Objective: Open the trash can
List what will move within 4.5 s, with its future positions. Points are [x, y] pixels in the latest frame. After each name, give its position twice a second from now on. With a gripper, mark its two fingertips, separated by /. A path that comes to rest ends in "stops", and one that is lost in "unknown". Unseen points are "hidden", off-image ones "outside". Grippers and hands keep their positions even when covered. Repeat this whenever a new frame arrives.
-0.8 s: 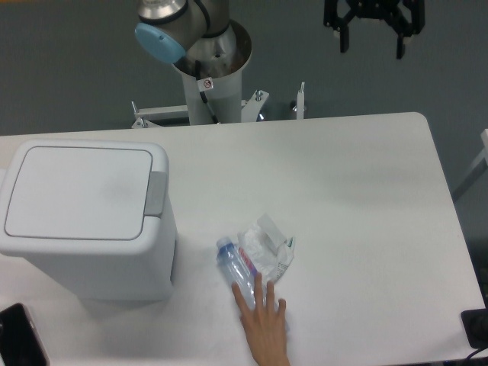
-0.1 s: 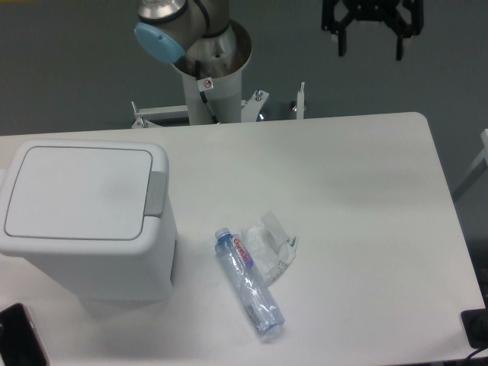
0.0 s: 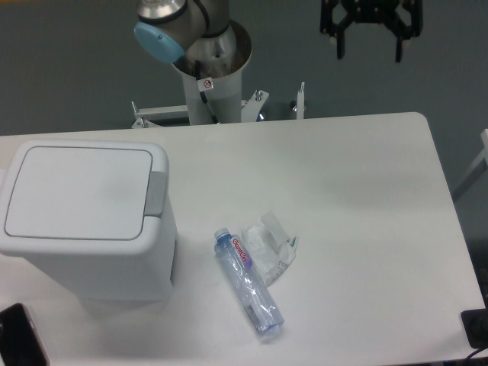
white trash can lid: [79, 193] [79, 193] [79, 193] [79, 193] [79, 193] [79, 193] [62, 183] [31, 164] [12, 164] [11, 165]
gripper: [399, 55]/[346, 53] [359, 96]/[302, 102] [260, 174]/[204, 177] [226, 196]/[172, 199] [218, 197]/[164, 199] [217, 198]/[163, 200] [217, 198]/[163, 201] [217, 198]/[164, 201] [261, 186]/[201, 191] [346, 141]/[291, 159]

